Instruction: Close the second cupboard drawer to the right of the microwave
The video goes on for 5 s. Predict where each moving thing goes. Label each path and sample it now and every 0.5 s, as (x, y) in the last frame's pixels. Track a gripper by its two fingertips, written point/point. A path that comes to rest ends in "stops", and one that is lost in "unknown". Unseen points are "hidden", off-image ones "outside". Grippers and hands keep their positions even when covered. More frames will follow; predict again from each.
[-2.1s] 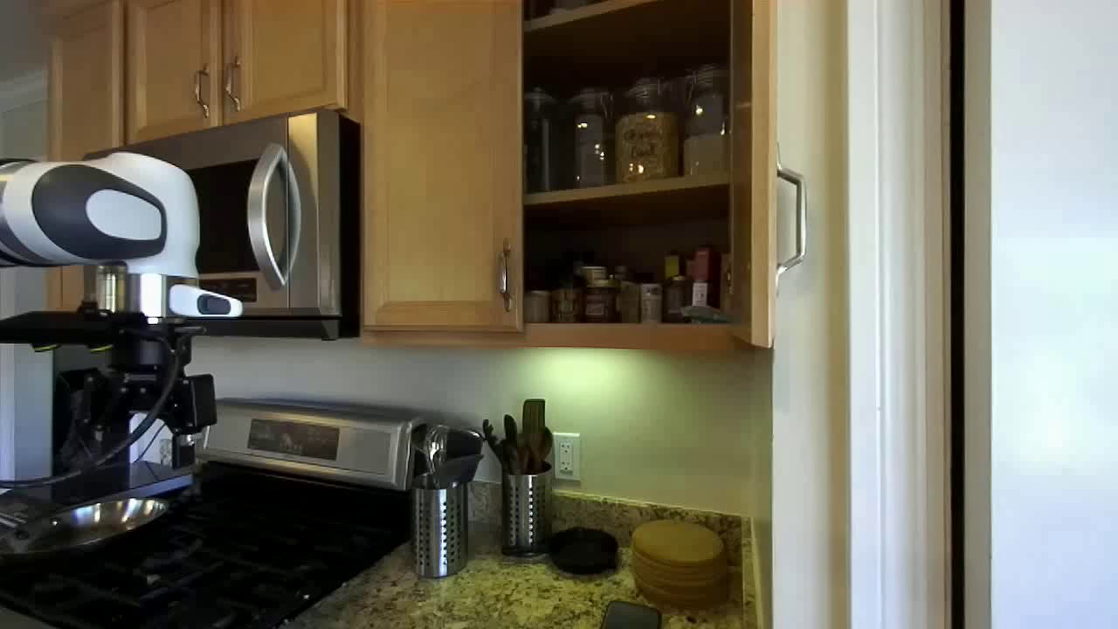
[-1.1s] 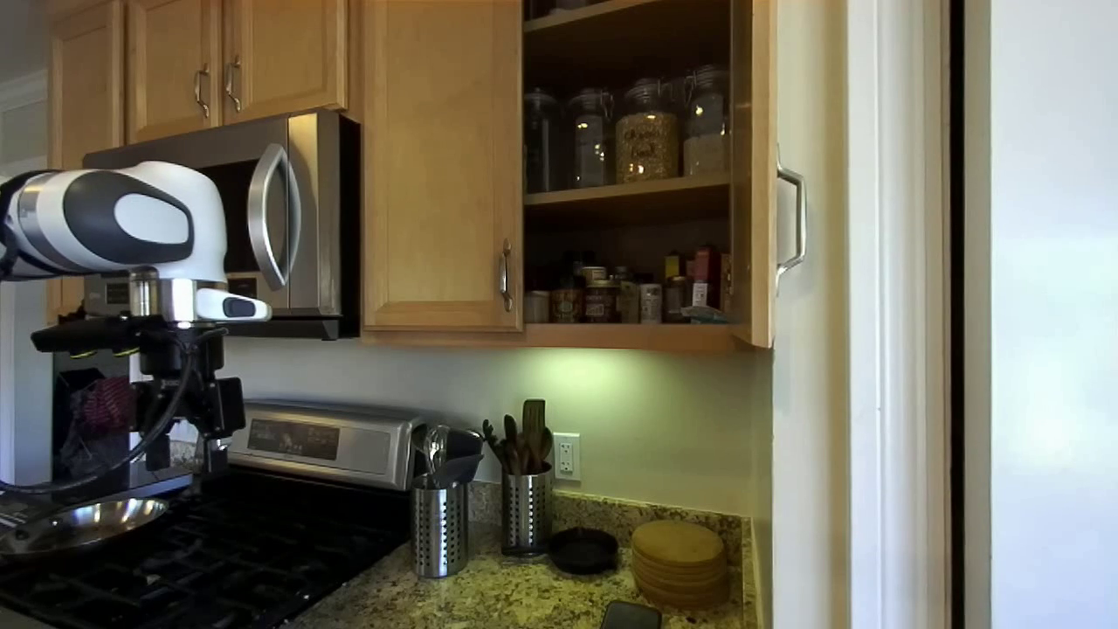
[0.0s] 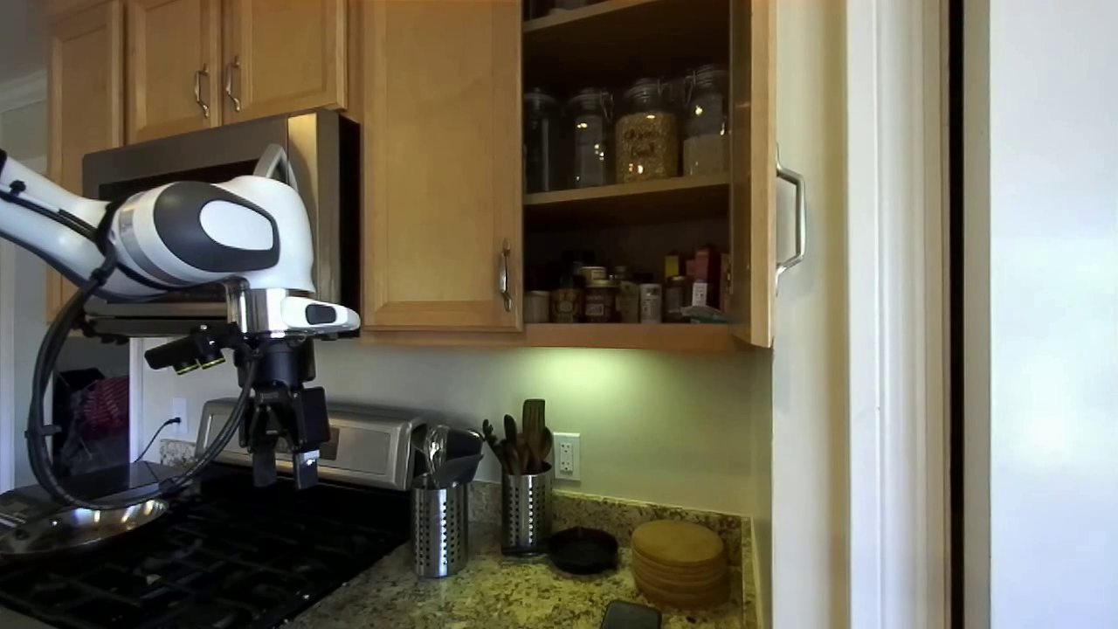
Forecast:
gripper: (305, 485)/(267, 483) (318, 482)/(279, 479) (366, 479)/(324, 483) (415, 507)/(373, 507) (442, 511)/(398, 507) (468, 502)/(416, 497) (534, 483)/(470, 472) (595, 456)/(526, 443) (601, 453)/(532, 440) (651, 417)/(576, 409) (730, 370)/(646, 371)

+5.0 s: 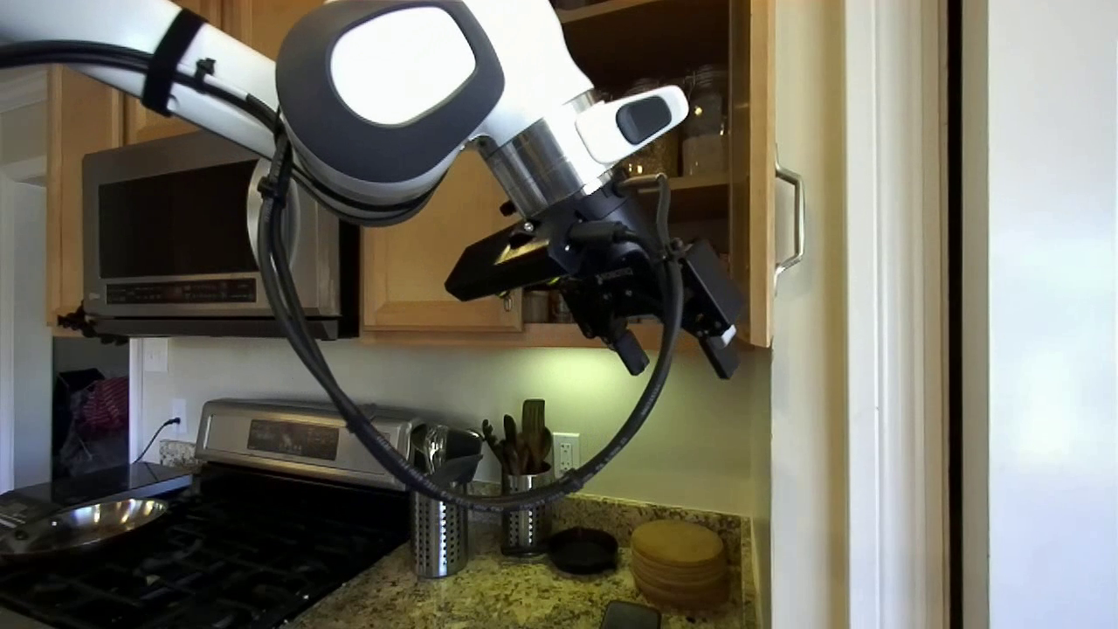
wooden cupboard door with metal handle: (755, 175) (755, 175) (732, 174) (707, 172) (683, 171) (664, 170) (645, 170) (640, 169) (636, 168) stops
gripper: (730, 370)/(646, 371) (787, 327)/(696, 332) (778, 316)/(690, 317) (759, 315)/(672, 316) (639, 346)/(560, 340) (540, 343)/(469, 325) (516, 360)/(444, 336) (583, 416)/(514, 396) (622, 384)/(595, 374) (633, 311)/(631, 310) (606, 297)/(602, 296)

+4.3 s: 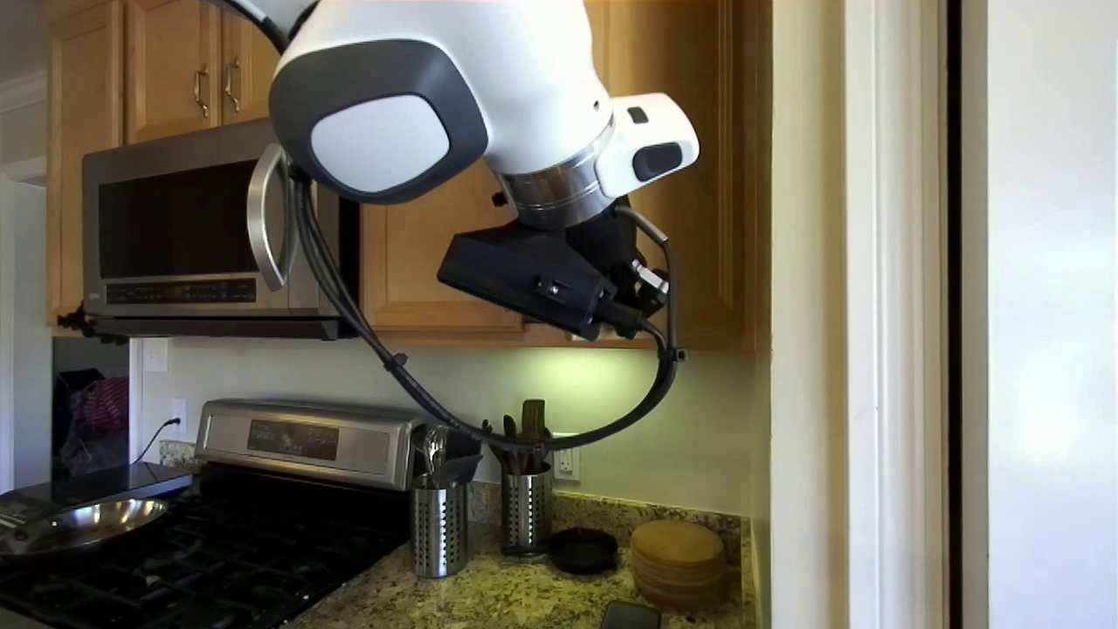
gripper: (633, 335)/(628, 333) (622, 299)/(619, 297) (581, 292)/(578, 290) (506, 277)/(503, 275) (460, 281)/(457, 280) (486, 331)/(484, 330) (500, 325)/(497, 324) (514, 323)/(512, 322) (530, 323)/(528, 323) (541, 336)/(539, 336) (571, 408)/(569, 407)

